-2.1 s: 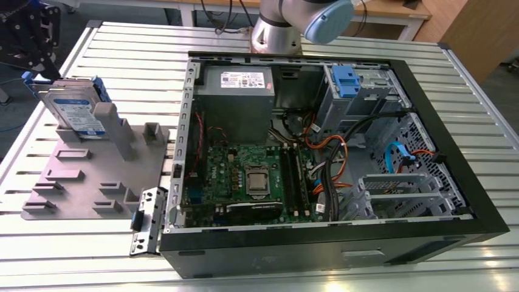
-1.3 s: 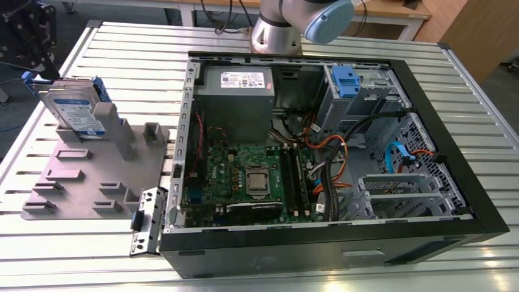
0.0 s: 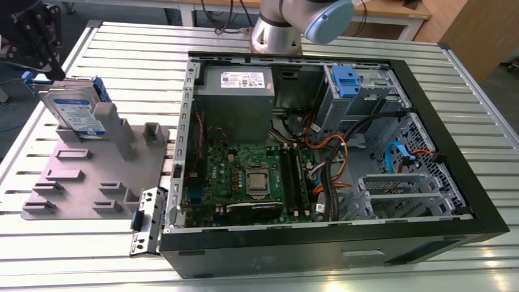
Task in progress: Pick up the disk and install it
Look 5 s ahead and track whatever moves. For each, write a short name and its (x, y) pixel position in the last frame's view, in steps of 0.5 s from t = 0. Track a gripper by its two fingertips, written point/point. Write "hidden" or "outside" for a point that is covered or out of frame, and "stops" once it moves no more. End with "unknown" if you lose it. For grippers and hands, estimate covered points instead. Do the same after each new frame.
black two-finger gripper: (60, 80)/(62, 77) (62, 80)/(64, 77) (63, 80)/(65, 77) (63, 80)/(66, 77) (63, 82)/(66, 77) (60, 85)/(68, 75) (57, 88)/(69, 71) (54, 92)/(71, 66) (55, 94)/(72, 68) (57, 97)/(74, 72) (60, 101)/(76, 76)

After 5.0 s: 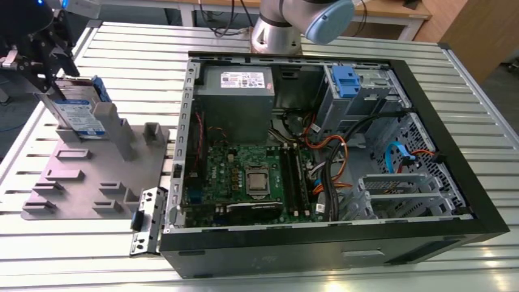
black two-finger gripper: (60, 101)/(76, 76) (63, 105)/(79, 80) (63, 106)/(79, 81) (65, 105)/(78, 83) (68, 101)/(76, 87) stops

